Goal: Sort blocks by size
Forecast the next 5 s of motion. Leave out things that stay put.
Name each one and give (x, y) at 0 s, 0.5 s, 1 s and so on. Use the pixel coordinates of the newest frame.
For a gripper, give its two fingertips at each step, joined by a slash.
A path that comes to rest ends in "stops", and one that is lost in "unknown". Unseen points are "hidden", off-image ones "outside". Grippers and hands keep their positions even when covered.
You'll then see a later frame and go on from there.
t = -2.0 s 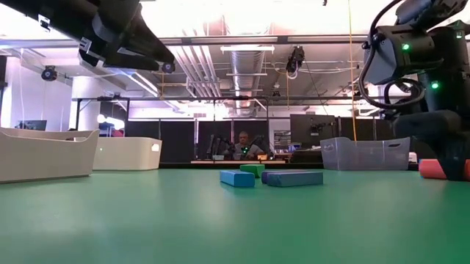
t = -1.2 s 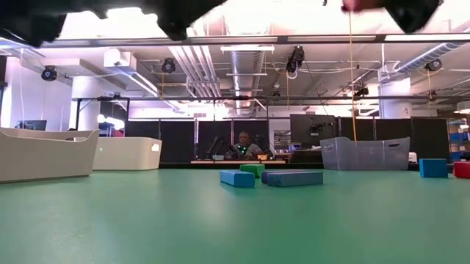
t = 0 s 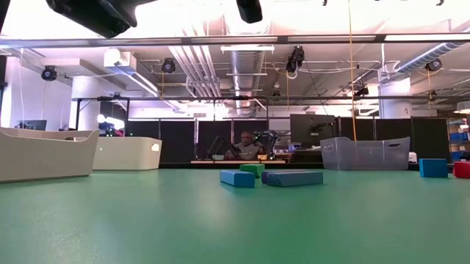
red cylinder block: hidden (150, 41) (45, 74) (10, 90) (7, 126) hidden hidden hidden hidden hidden hidden
left gripper: (253, 19)/(248, 0) (191, 31)/(170, 25) (56, 79)/(35, 76) (11, 100)/(0, 95) (4, 133)/(0, 128) (0, 155)/(0, 150) (0, 123)/(0, 114) (132, 34)/(140, 10) (254, 22)/(232, 31) (263, 16)/(241, 21) (259, 26)/(236, 29)
right gripper: (246, 0)/(239, 0) (323, 41)/(328, 22) (361, 65)/(362, 54) (362, 68)/(360, 64) (365, 69)/(363, 64) (366, 70)/(363, 65) (368, 65)/(365, 60) (436, 107)/(431, 102) outside outside outside

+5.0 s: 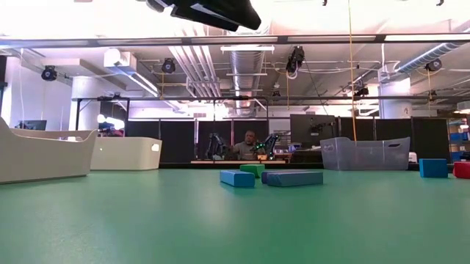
green cylinder block: hidden hidden hidden (450, 40) hidden hidden hidden (250, 1) (107, 68) (65, 113) (68, 133)
left gripper: (259, 26)/(236, 29) (255, 30)/(232, 32) outside outside (248, 0)/(235, 0) outside outside outside (80, 95)/(64, 84) (66, 126)/(53, 116) (70, 153)/(52, 144)
right gripper: outside outside outside (444, 4)/(413, 38) outside outside outside outside (340, 19)/(338, 12) (356, 23)/(354, 16) (360, 23)/(358, 18)

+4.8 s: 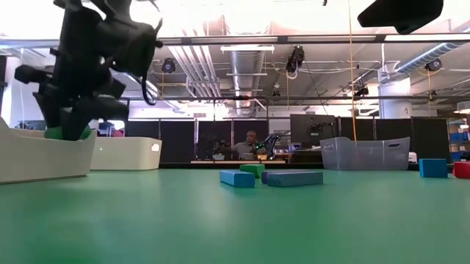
left gripper: (71, 145)/(57, 137) (68, 166)/(46, 155) (80, 142)/(60, 133) (170, 74)/(149, 79) (233, 33)/(213, 47) (255, 32)/(240, 48) (254, 35)/(240, 51) (253, 36)/(239, 52) (253, 37)/(239, 52) (251, 31)/(237, 46) (240, 20)/(228, 34)
right gripper: (360, 23)/(358, 18) (361, 23)/(359, 18) (367, 19)/(364, 12) (419, 45)/(417, 14) (450, 60)/(449, 15) outside outside outside outside outside outside

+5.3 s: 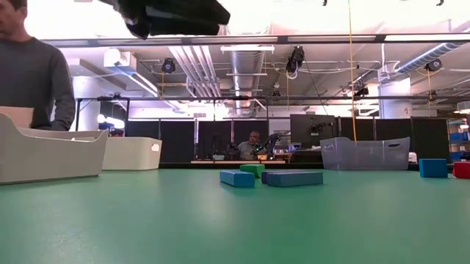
blue cylinder block: hidden (425, 28) (380, 26) hidden (338, 12) (313, 23) (247, 69) (171, 84) (113, 108) (71, 130) (78, 135)
left gripper: (229, 18)/(218, 31) (287, 63)/(269, 37) (371, 11)/(352, 9) (360, 4)/(339, 4) (349, 0)/(327, 0) (340, 9)/(309, 7) (264, 69)/(240, 58) (186, 87)/(168, 78) (129, 113)/(113, 103) (88, 137)/(74, 127) (96, 141)/(80, 131)
right gripper: outside outside (371, 33)/(354, 51) (345, 18)/(334, 37) (334, 6)/(317, 23) (361, 5)/(349, 35) (432, 45)/(390, 85) (399, 62)/(371, 83) (364, 72)/(350, 79) (337, 81)/(335, 76) (361, 76)/(344, 85)

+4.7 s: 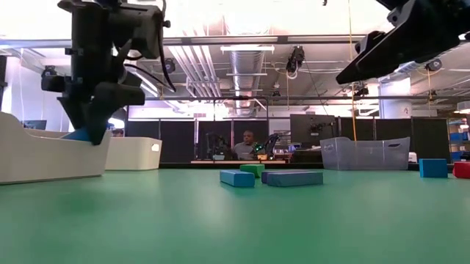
left gripper: (96, 144)/(81, 134) (96, 138)/(79, 128) (85, 144)/(65, 142) (82, 152)/(63, 149) (88, 120)/(66, 110) (114, 57)/(107, 49) (137, 8)/(140, 4) (146, 11)/(139, 22) (144, 11)/(138, 23) (146, 6)/(140, 15) (185, 0)/(179, 5)
right gripper: (339, 83)/(336, 78) (376, 72)/(350, 89) (385, 70)/(354, 92) (386, 72)/(354, 92) (419, 87)/(389, 98) (447, 120)/(432, 123) (469, 151)/(467, 148) (469, 171)/(469, 167) (469, 175)/(469, 171) (469, 150)/(469, 146) (447, 72)/(437, 77)

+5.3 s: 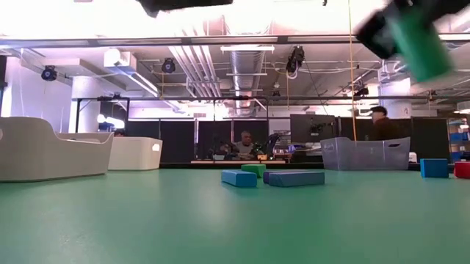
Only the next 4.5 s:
green cylinder block: (419, 44) (354, 21) (336, 12) (299, 11) (195, 38) (120, 78) hidden hidden hidden hidden
left gripper: (239, 0)/(231, 1) (302, 25)/(285, 3) (332, 20)/(316, 4) (309, 13)/(292, 5) (201, 45)/(185, 37) (109, 94)/(97, 84) (88, 106)/(76, 95) (68, 117)/(55, 105) (65, 75)/(55, 71) outside
right gripper: (413, 16)/(388, 33) (352, 5)/(340, 13) (339, 1)/(329, 7) (355, 0)/(333, 10) (383, 18)/(348, 37) (398, 44)/(365, 67) (404, 44)/(370, 66) (410, 44)/(375, 64) (413, 55)/(379, 70) (408, 50)/(375, 64)

